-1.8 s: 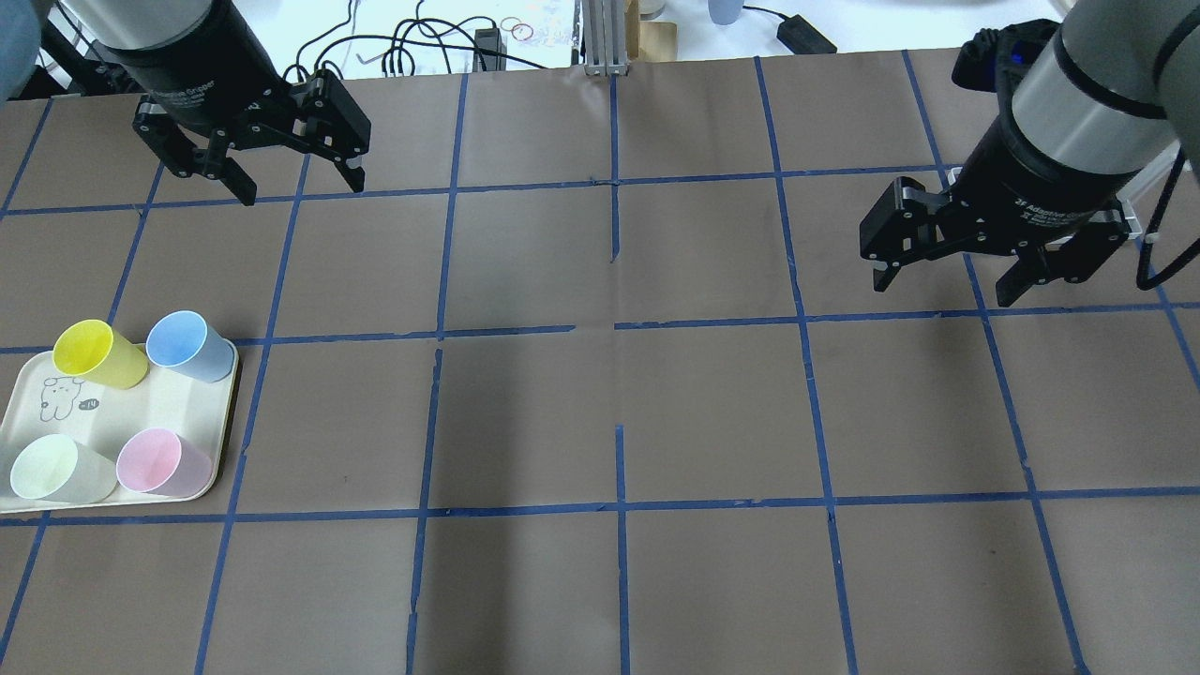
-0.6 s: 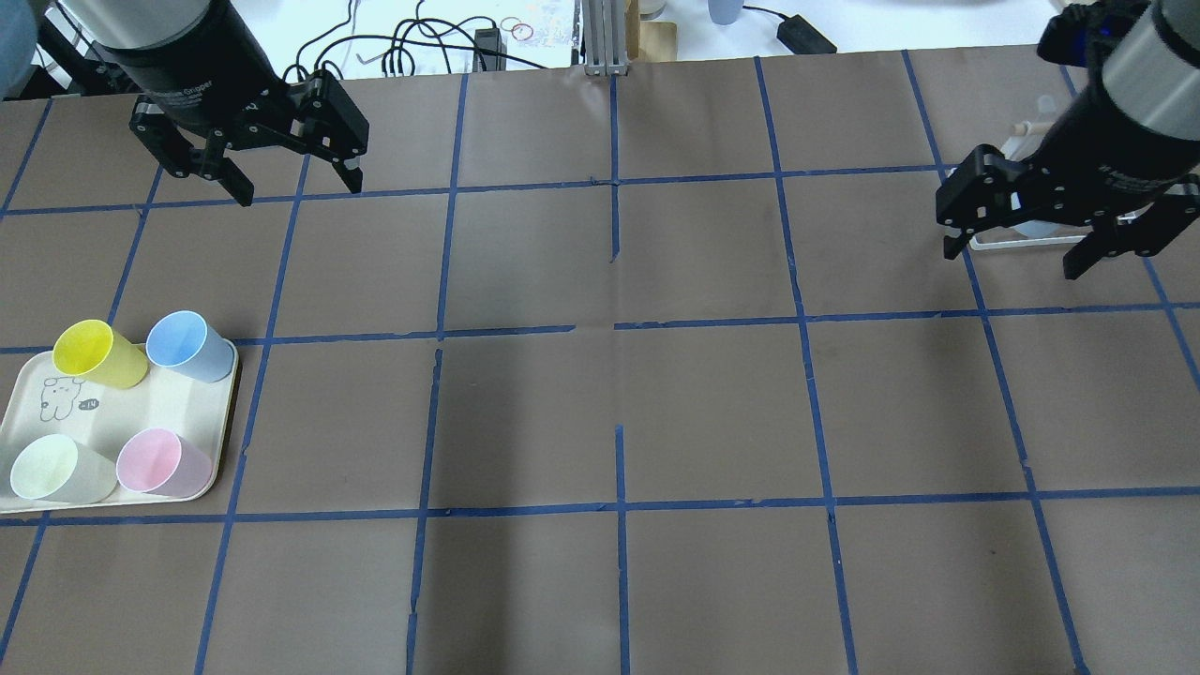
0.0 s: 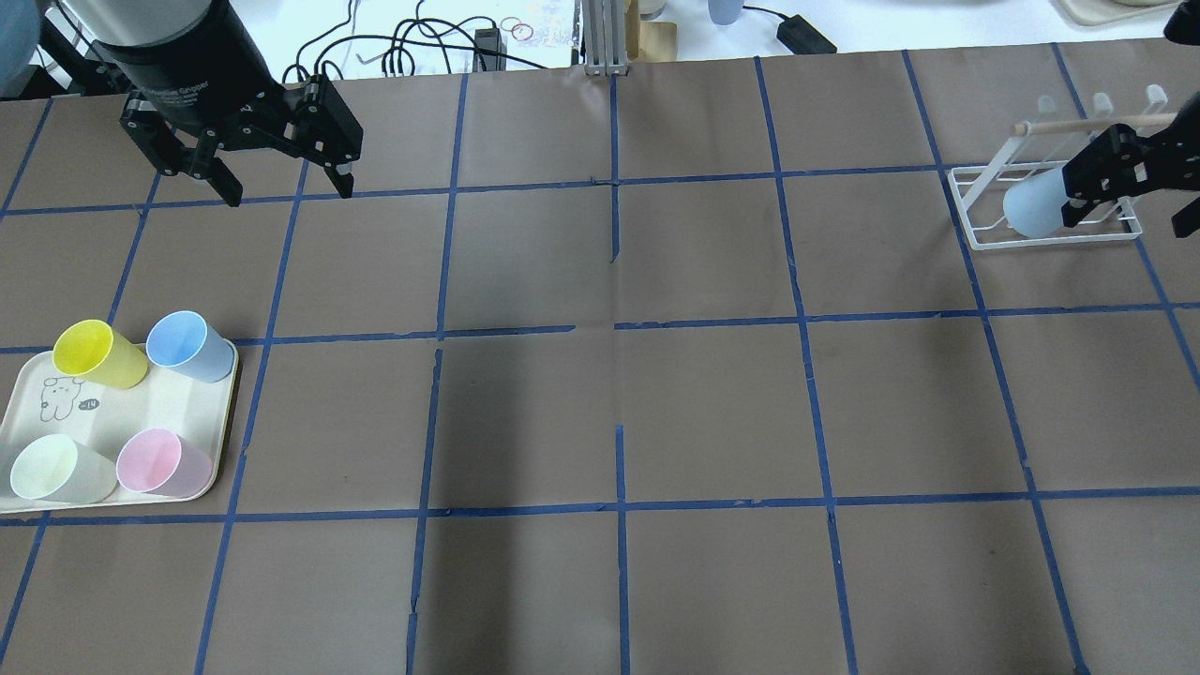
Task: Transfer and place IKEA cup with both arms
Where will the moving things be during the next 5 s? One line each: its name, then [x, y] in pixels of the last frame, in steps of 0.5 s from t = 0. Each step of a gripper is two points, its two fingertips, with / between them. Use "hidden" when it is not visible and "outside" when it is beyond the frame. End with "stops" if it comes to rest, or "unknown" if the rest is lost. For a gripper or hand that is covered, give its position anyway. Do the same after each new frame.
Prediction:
light blue cup: [1050, 199] [1050, 199] [1050, 199] [1050, 199] [1050, 199] [1050, 199] [1050, 199] [1050, 199] [1049, 200] [1056, 194] [1084, 176]
robot's left gripper: [243, 202]/[346, 194] [250, 205]/[352, 196] [254, 215]/[356, 205] [272, 222]/[371, 210] stops
robot's right gripper: [1084, 217]/[1184, 225] [1112, 196]/outside [1086, 192]/[1161, 180] [1066, 198]/[1133, 182] [1053, 200]/[1117, 182] [1048, 199]/[1111, 182] [1038, 199]/[1099, 181] [1037, 203]/[1098, 185] [1043, 201]/[1093, 186] [1052, 192]/[1096, 179] [1088, 172]/[1138, 155]

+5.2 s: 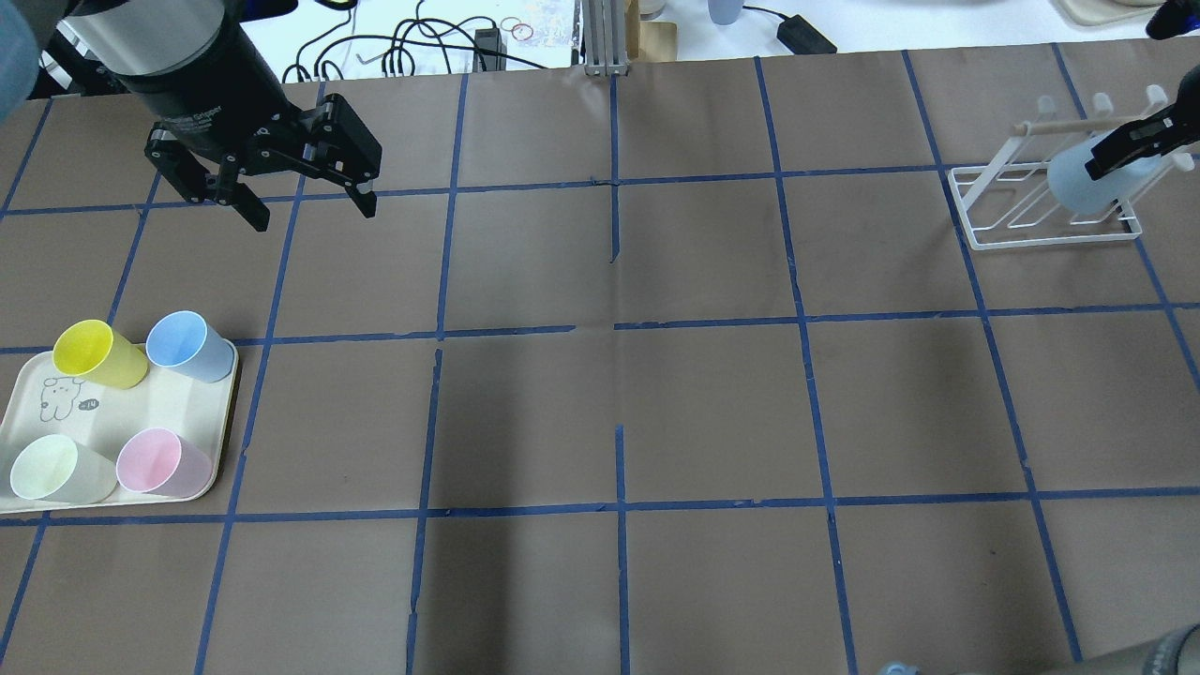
light blue cup: [1099, 171] [1108, 158] [951, 150] [880, 108] [809, 66] [756, 41] [736, 68] [721, 85] [709, 89] stops
robot's left gripper: [271, 224]/[369, 211] [280, 234]/[376, 214] [316, 242]/[400, 201] [450, 261]/[506, 192] [549, 228]/[556, 137] [561, 136]/[539, 32] [604, 171]/[609, 79] [633, 184]/[638, 95] [694, 195]/[698, 126] [709, 181]/[711, 112] [689, 157]/[689, 104]
robot's right gripper: [1100, 167]/[1152, 150] [1130, 150]/[1189, 129] [949, 149]/[994, 138] [803, 74]/[830, 107] outside/[786, 72] [783, 7]/[776, 85] [762, 42]/[758, 114] [746, 58]/[743, 128] [733, 59]/[731, 130] stops

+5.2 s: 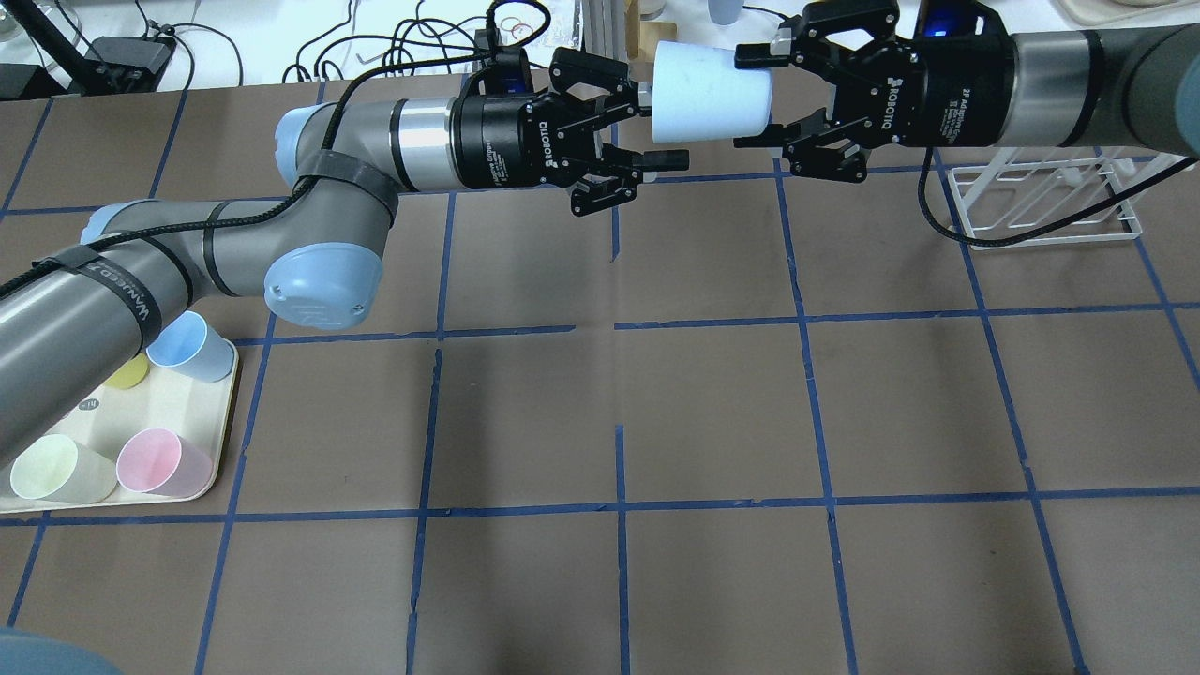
light blue cup: [711, 92] [709, 89] [711, 85] [709, 87] [698, 79] [653, 78] [546, 135] [334, 222] [93, 293] [2, 345] [0, 350]
robot's left gripper: [689, 147]/[689, 104] [691, 125]/[691, 105] [692, 127]/[692, 121] [692, 127]/[692, 122] [686, 121]/[686, 118] [612, 123]/[613, 120] [492, 182]/[493, 180] [292, 240]/[295, 239] [38, 294]/[40, 294] outside outside
robot's right gripper: [734, 64]/[734, 134] [733, 64]/[733, 135] [733, 60]/[732, 131] [734, 55]/[733, 130] [778, 22]/[771, 130] [892, 28]/[891, 133] [940, 111]/[997, 191] [951, 214]/[1055, 257] [908, 244]/[1019, 266] [855, 264]/[960, 280] [850, 270]/[955, 285]

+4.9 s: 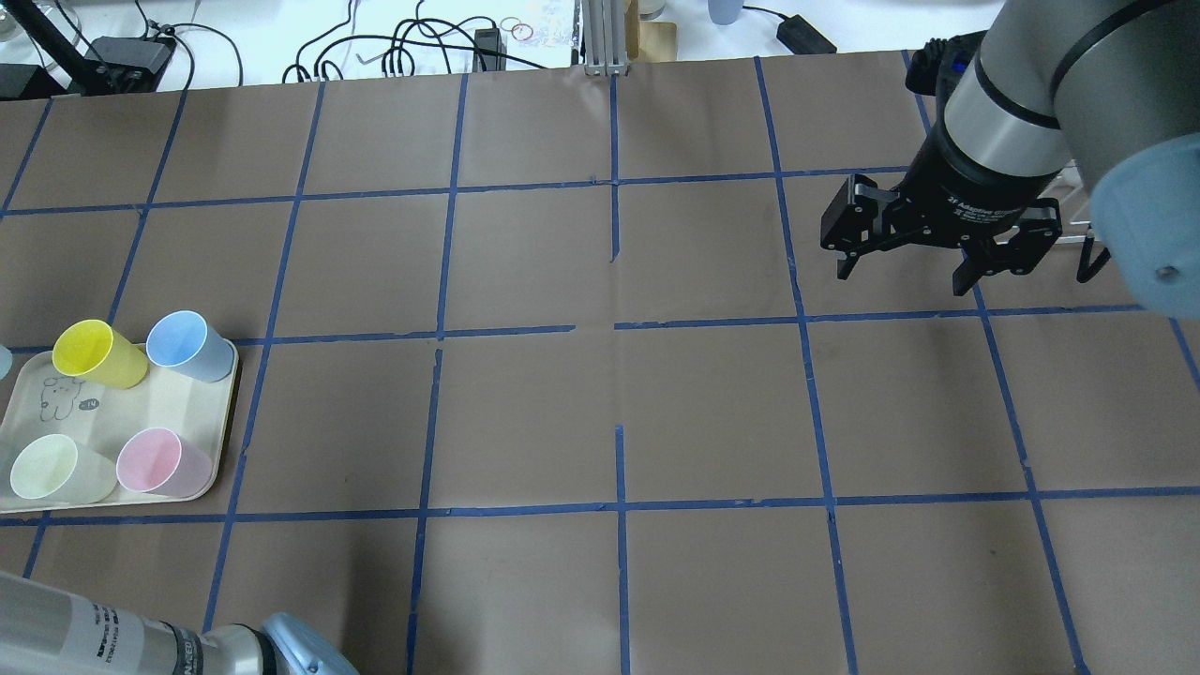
light blue cup: [0, 349] [0, 355] [10, 355] [15, 356] stops
robot's left gripper: outside outside outside outside outside outside outside outside outside/[36, 221] [171, 179]/[261, 163] [253, 216]/[356, 206]

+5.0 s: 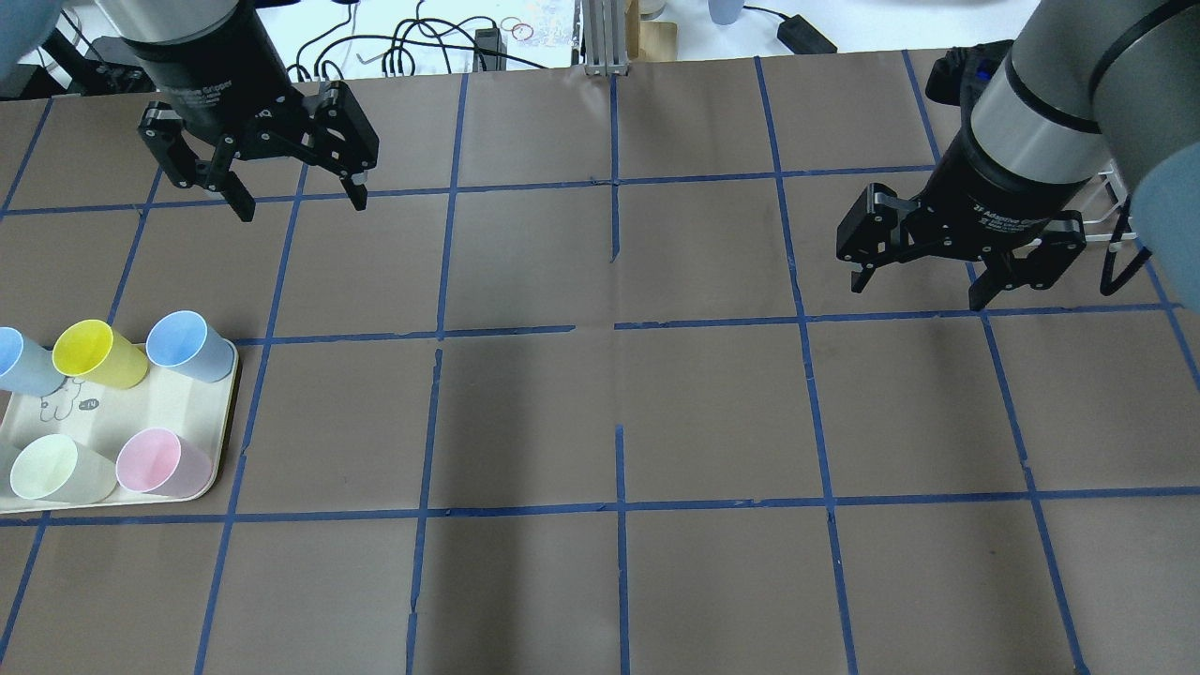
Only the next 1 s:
robot's left gripper: [253, 216]/[356, 207] [232, 216]/[333, 209] [223, 205]/[323, 195]

